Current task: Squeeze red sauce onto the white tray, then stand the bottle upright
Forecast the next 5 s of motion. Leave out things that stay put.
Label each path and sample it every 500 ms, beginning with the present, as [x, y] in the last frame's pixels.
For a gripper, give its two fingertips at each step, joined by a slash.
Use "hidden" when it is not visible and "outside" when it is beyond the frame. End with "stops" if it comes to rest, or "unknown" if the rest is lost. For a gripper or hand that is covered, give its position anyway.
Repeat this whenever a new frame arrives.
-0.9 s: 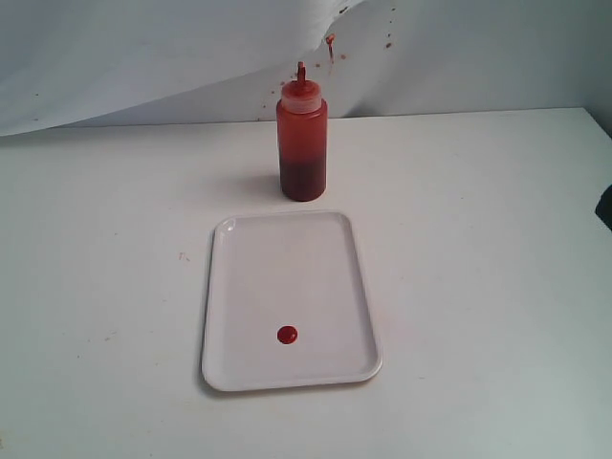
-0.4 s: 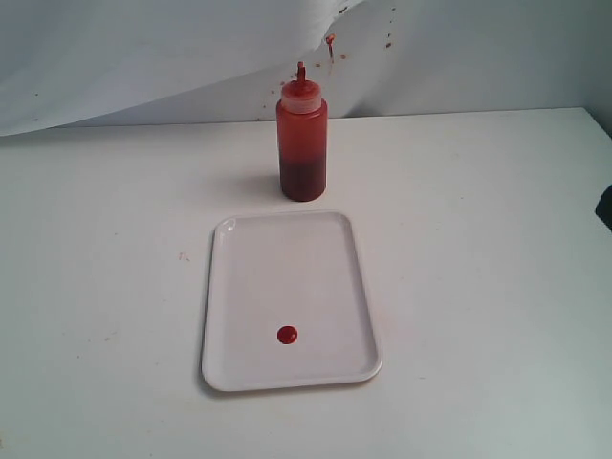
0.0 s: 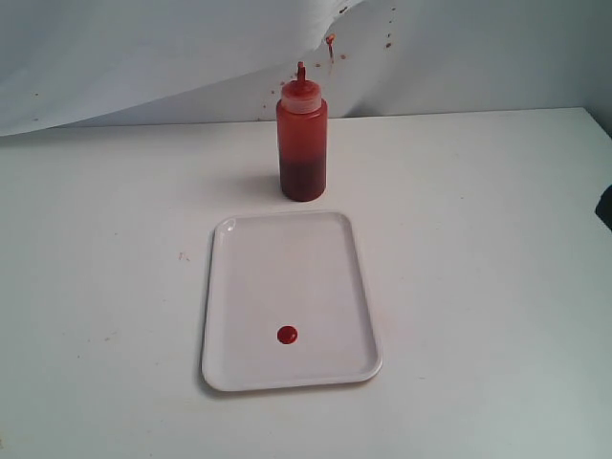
robot's right gripper: [606, 188]/[606, 188] [606, 188]/[606, 188] [606, 188]/[606, 188] [606, 188]/[606, 188] outside outside outside outside outside stops

